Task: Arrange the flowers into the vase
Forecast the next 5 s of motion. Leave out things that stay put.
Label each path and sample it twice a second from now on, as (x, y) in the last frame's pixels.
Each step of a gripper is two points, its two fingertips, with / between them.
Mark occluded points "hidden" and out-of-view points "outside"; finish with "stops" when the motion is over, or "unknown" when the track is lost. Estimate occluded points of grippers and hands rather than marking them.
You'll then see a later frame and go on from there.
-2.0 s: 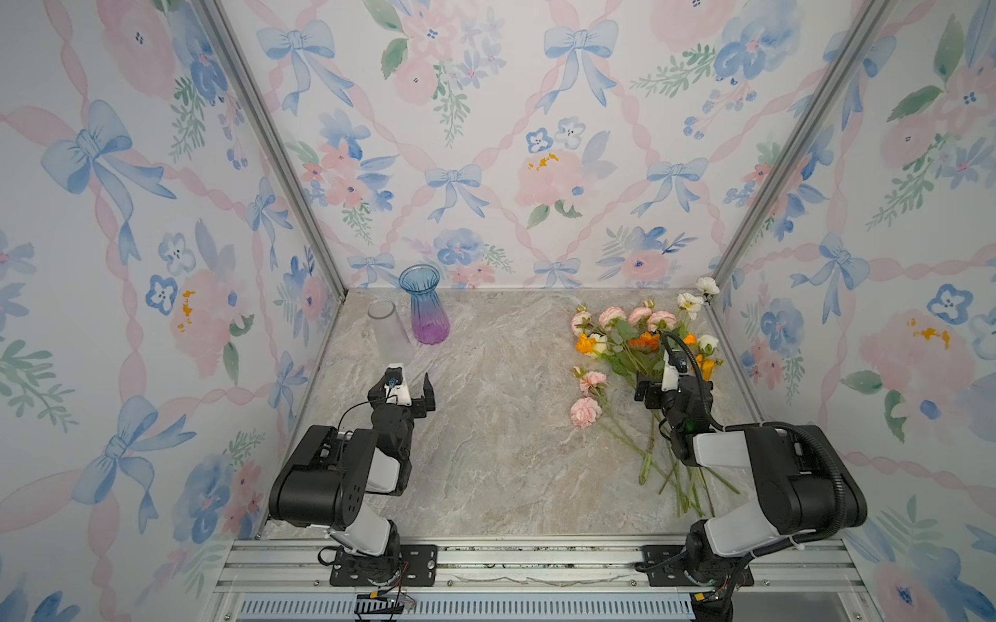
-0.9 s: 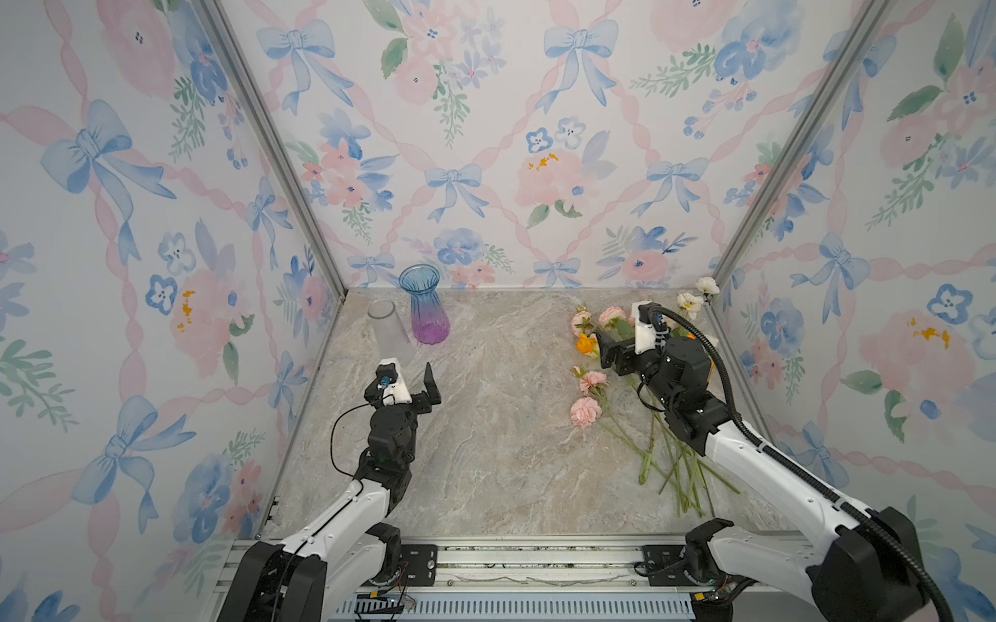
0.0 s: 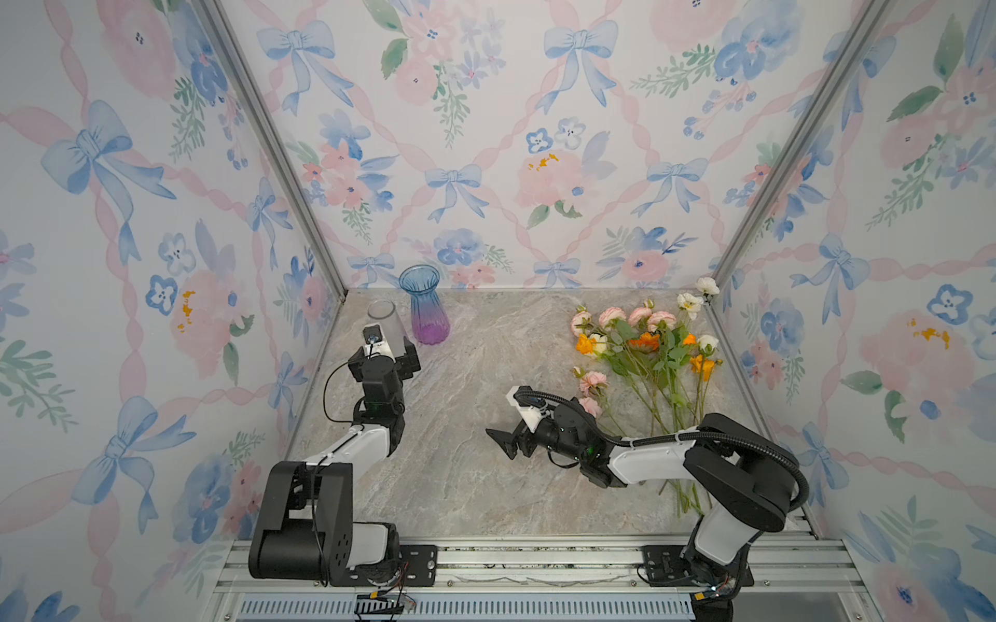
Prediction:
clear glass vase: (388, 331) (388, 331) (388, 331) (388, 331) (388, 331) (384, 337) (393, 346) (454, 364) (505, 379) (518, 384) (517, 384)
robot's left gripper: (363, 348)/(404, 339) (362, 336)/(402, 329) (360, 325)/(398, 319) (362, 318)/(400, 313) (366, 314)/(397, 311) (368, 322)/(393, 320) (367, 336)/(394, 333) (445, 339)/(471, 347) (500, 357)/(522, 371) (511, 355)/(533, 369) (510, 354)/(532, 368)
robot's right gripper: (487, 431)/(509, 400) (483, 435)/(503, 403) (481, 436)/(500, 404) (481, 436)/(500, 404) (480, 437)/(499, 405) (481, 437)/(500, 405) (491, 424)/(511, 395) (532, 383)/(560, 364) (561, 390)/(592, 376) stops

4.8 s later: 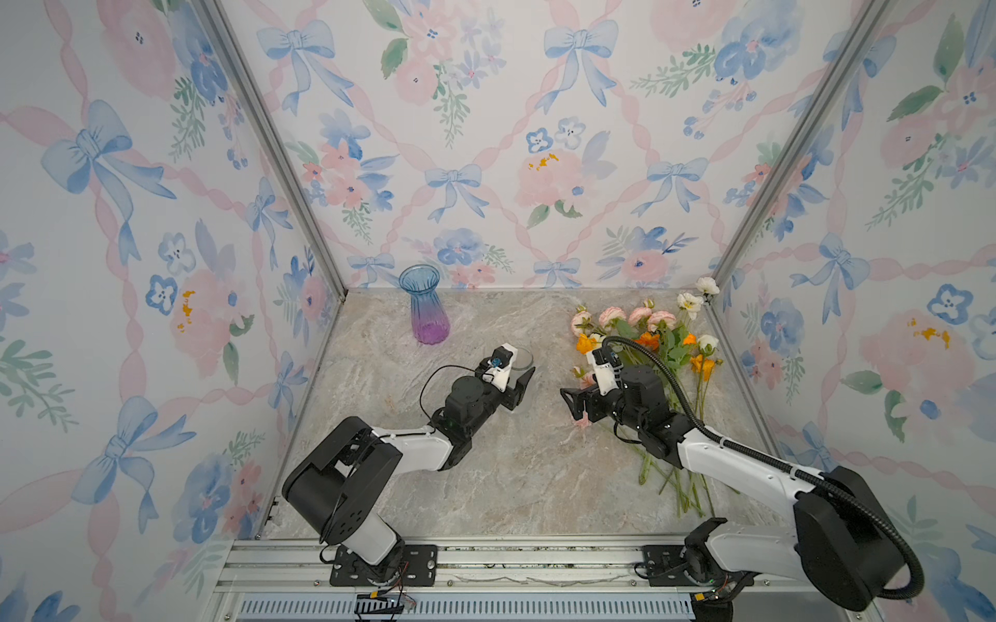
pink peony stem with bud: (621, 358) (621, 358) (621, 358) (621, 358) (621, 358) (621, 358) (621, 358) (622, 358) (624, 352) (620, 317) (586, 251)
robot's left gripper: (510, 354)/(532, 368) (506, 349)/(535, 367) (500, 351)/(534, 374) (497, 313)/(535, 342) (565, 361)/(591, 401) (570, 373)/(595, 414) (573, 374)/(598, 415) (573, 375)/(598, 416) (573, 375)/(598, 416) (562, 362)/(588, 400) (519, 337)/(552, 376)
robot's right gripper: (562, 391)/(593, 377) (562, 392)/(593, 378) (567, 388)/(598, 376) (611, 375)/(646, 376) (646, 382)/(669, 385) (637, 382)/(653, 382) (639, 388)/(651, 388) (642, 391)/(650, 391) (647, 386)/(649, 386) (643, 359)/(644, 359) (592, 323)/(593, 322)

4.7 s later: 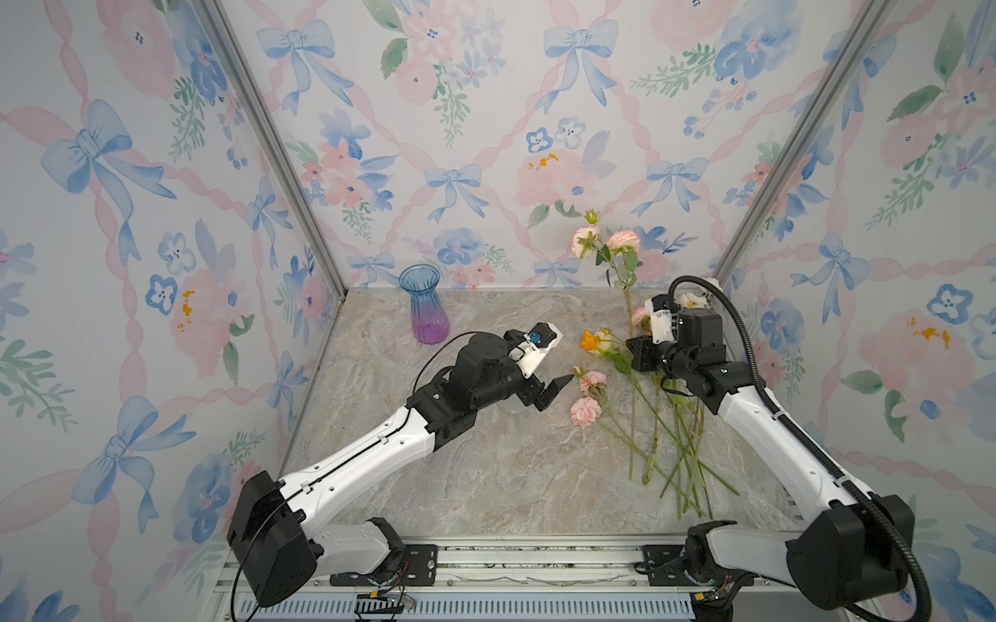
pink peony stem with bud: (616, 295) (566, 221) (527, 152) (524, 142) (515, 183) (500, 235) (496, 253) (493, 260) (511, 259) stops
robot's left gripper: (541, 341)/(572, 377) (510, 356)/(541, 395) (498, 354)/(529, 388) (475, 334)/(506, 359) (477, 332)/(508, 358) (477, 333)/(508, 358) (478, 333)/(508, 359) (478, 333)/(509, 360) (481, 334)/(511, 361) (517, 357)/(547, 393) (582, 383)/(602, 430)
robot's right gripper: (627, 343)/(629, 343) (590, 299)/(592, 299) (540, 254)/(542, 253) (532, 241)/(535, 240) (527, 266)/(529, 265) (511, 311)/(513, 310) (511, 319)/(513, 318) (506, 324)/(516, 318) (514, 328)/(537, 316) (611, 355)/(651, 360) (649, 422)/(668, 429)

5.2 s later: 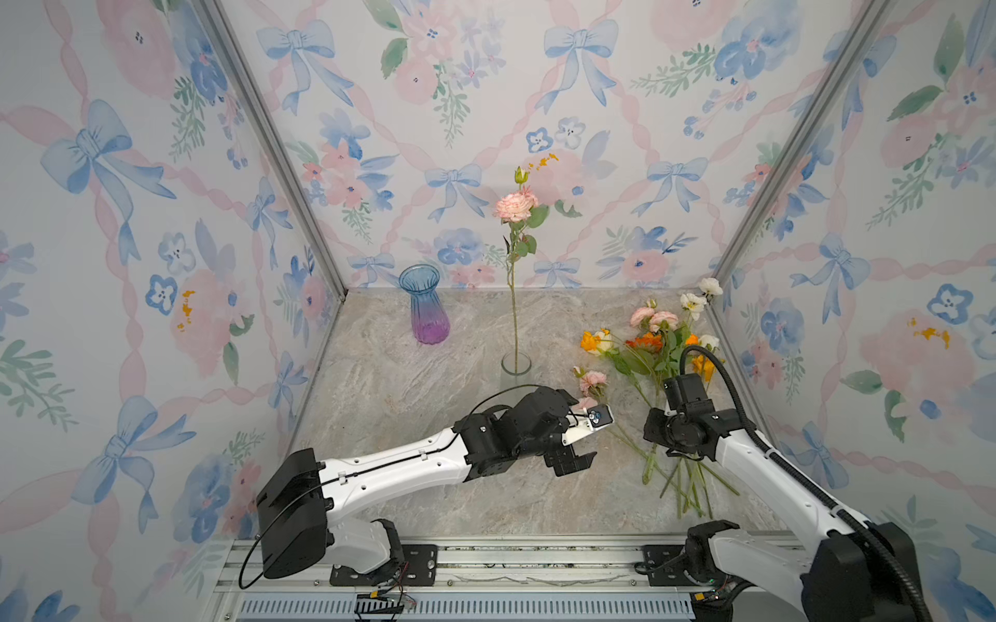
orange poppy stem: (632, 379) (632, 379) (631, 378) (629, 356) (625, 315) (634, 278) (662, 234) (616, 219) (519, 212) (463, 227) (436, 256)
leafy pink rose stem: (663, 365) (663, 365) (663, 365) (664, 356) (657, 336) (650, 335) (662, 355) stops
robot's left gripper: (577, 404)/(593, 451) (576, 401)/(593, 449) (575, 401)/(591, 450) (571, 398)/(588, 446) (566, 390)/(585, 438) (563, 387)/(583, 434) (560, 384)/(580, 430) (514, 353)/(547, 395) (467, 361)/(506, 395) stops
robot's right gripper: (645, 428)/(664, 435) (645, 430)/(658, 434) (647, 429)/(650, 431) (648, 410)/(650, 410) (638, 384)/(639, 384) (644, 347)/(645, 348) (654, 333)/(654, 334) (630, 333)/(631, 333) (550, 323)/(552, 322) (508, 318)/(510, 316) (500, 329)/(502, 328)

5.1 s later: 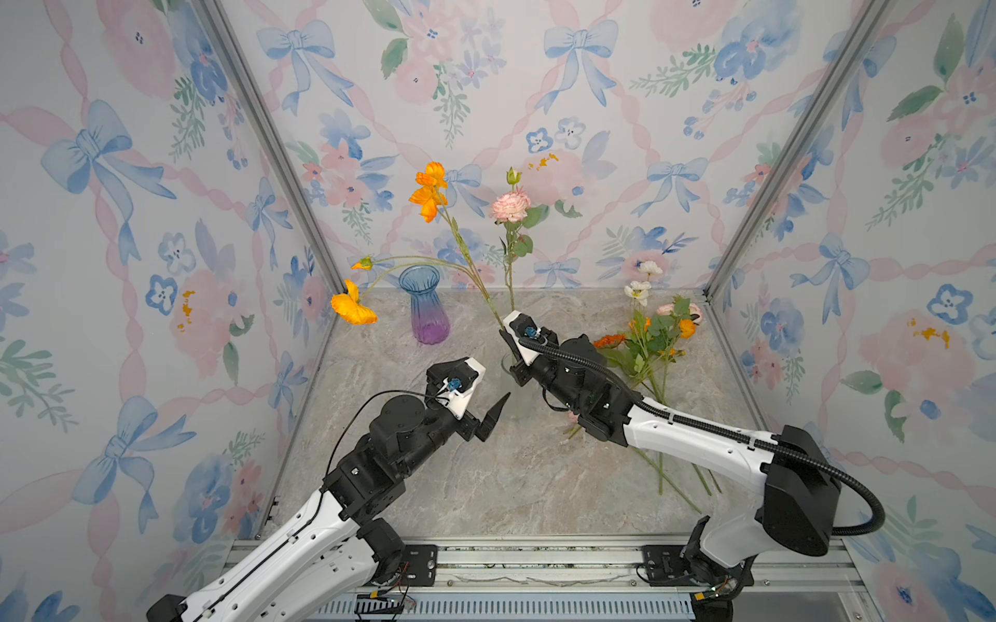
orange poppy stem: (431, 261) (432, 276) (433, 291) (434, 306) (445, 308) (456, 310) stops
leafy pink rose stem: (665, 359) (665, 359) (665, 359) (665, 359) (665, 359) (665, 359) (665, 359) (665, 359) (665, 359) (668, 357) (677, 332)
robot's left gripper: (468, 360)/(507, 393) (468, 360)/(507, 393) (470, 360)/(508, 394) (470, 361)/(508, 394) (471, 361)/(509, 395) (491, 370)/(523, 409) (545, 364)/(568, 407) (567, 380)/(586, 424) stops
robot's right gripper: (501, 332)/(503, 330) (503, 346)/(504, 345) (501, 354)/(502, 352) (500, 356)/(505, 351) (501, 359)/(510, 351) (531, 349)/(560, 332) (657, 370)/(682, 380) (663, 408)/(674, 413) (657, 395)/(665, 399) (659, 393)/(660, 394) (666, 372)/(668, 372)

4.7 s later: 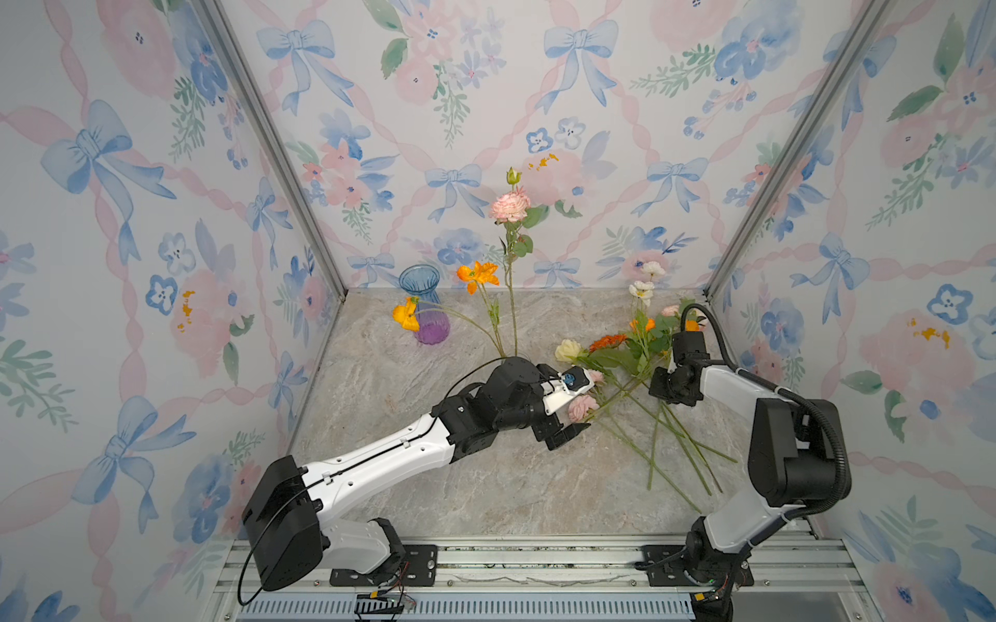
leafy pink rose stem: (669, 356) (680, 320) (683, 278) (681, 232) (663, 219) (625, 180) (616, 168) (595, 175) (570, 208) (565, 232) (568, 250)
robot's left gripper: (566, 381)/(587, 424) (566, 378)/(587, 423) (566, 378)/(587, 422) (564, 376)/(586, 420) (530, 349)/(558, 393) (487, 357)/(523, 394) (475, 350)/(514, 383) stops
robot's right gripper: (660, 392)/(661, 393) (674, 359)/(675, 359) (689, 343)/(691, 342) (697, 314)/(699, 313) (647, 320)/(648, 320) (576, 284)/(577, 284) (561, 270)/(562, 270) (540, 279)/(541, 279) (533, 299)/(534, 299) (526, 322)/(529, 321) (521, 330)/(534, 327)

